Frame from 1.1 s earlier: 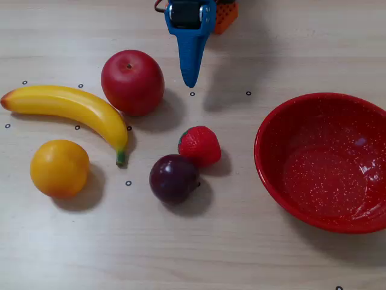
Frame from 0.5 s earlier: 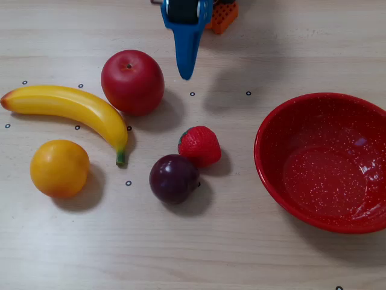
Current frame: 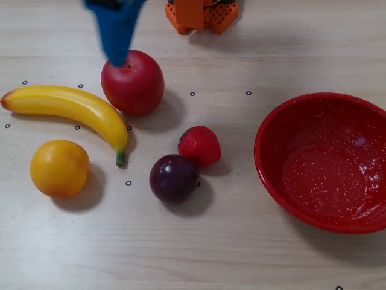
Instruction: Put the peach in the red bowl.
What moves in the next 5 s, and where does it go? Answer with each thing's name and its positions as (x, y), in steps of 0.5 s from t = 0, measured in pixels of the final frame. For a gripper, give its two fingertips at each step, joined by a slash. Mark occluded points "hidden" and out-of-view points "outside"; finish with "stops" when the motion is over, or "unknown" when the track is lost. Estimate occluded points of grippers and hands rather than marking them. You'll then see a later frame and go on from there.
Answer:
yellow-orange peach: (60, 169) (60, 169) (60, 169) (62, 166) (63, 162) (61, 154) (116, 102) (359, 42) (356, 95) (353, 147) (337, 169)
blue robot gripper: (116, 65)/(120, 63) (55, 103)/(63, 99) (21, 156)/(71, 105) (42, 184)/(83, 124) (44, 195)/(80, 140) (39, 186)/(74, 133) (93, 125)/(123, 83) (374, 46)/(326, 38) (372, 110)/(319, 82) (371, 175)/(313, 127) (258, 67)/(256, 62)

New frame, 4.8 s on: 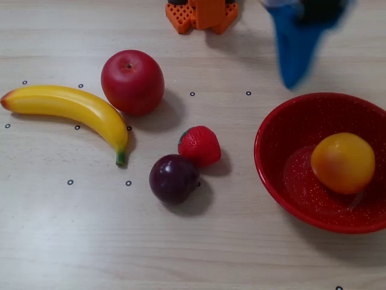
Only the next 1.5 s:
yellow-orange peach: (343, 163) (327, 178) stops
blue robot gripper: (291, 88)/(287, 82) (209, 35)/(209, 33) (177, 65)/(178, 62) (183, 79)/(184, 76)

